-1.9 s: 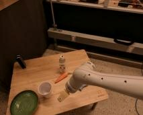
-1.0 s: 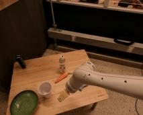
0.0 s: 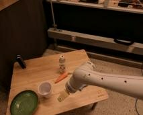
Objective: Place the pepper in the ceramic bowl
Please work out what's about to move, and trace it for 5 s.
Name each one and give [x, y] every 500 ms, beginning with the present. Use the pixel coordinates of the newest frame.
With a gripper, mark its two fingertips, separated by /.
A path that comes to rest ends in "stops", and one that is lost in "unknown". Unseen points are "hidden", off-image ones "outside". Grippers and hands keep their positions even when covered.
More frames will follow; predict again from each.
robot's right gripper: [60, 98]/[70, 85] [62, 95]/[71, 81] [67, 88]/[69, 70] [66, 87]/[68, 68] [64, 82]/[58, 65] [65, 79]/[57, 63] [65, 80]/[57, 64] [63, 82]/[53, 69] [62, 82]/[52, 71] [64, 81]/[54, 71] [64, 80]/[53, 71]

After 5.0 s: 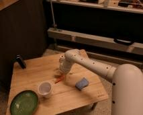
orange toy carrot: [62, 77] [62, 77] [62, 77] [62, 77] [62, 78] [64, 79] [67, 80] stops
robot's right gripper: [64, 80]/[53, 71] [64, 81]/[53, 73] [61, 80]/[56, 77] [61, 80]/[58, 78] [63, 81]/[56, 77] [65, 82]/[54, 75] [65, 83]/[53, 76] [66, 80]/[54, 73] [72, 81]/[60, 73] [72, 82]/[61, 74] [68, 80]/[64, 77]

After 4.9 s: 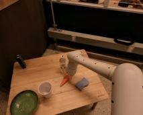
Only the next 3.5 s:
orange toy carrot: [66, 80] [65, 80] [57, 78] [35, 76] [24, 78] [20, 83] [20, 97] [22, 102]
white plastic cup: [45, 89] [45, 89] [45, 89] [46, 101] [51, 105] [59, 104] [63, 103] [63, 103]
robot's right gripper: [69, 80]/[63, 77] [65, 78]/[65, 78] [54, 76]/[53, 75] [33, 73]/[32, 73] [13, 72]/[12, 72] [16, 79]/[15, 78] [20, 93]/[19, 93] [25, 101]/[15, 98]

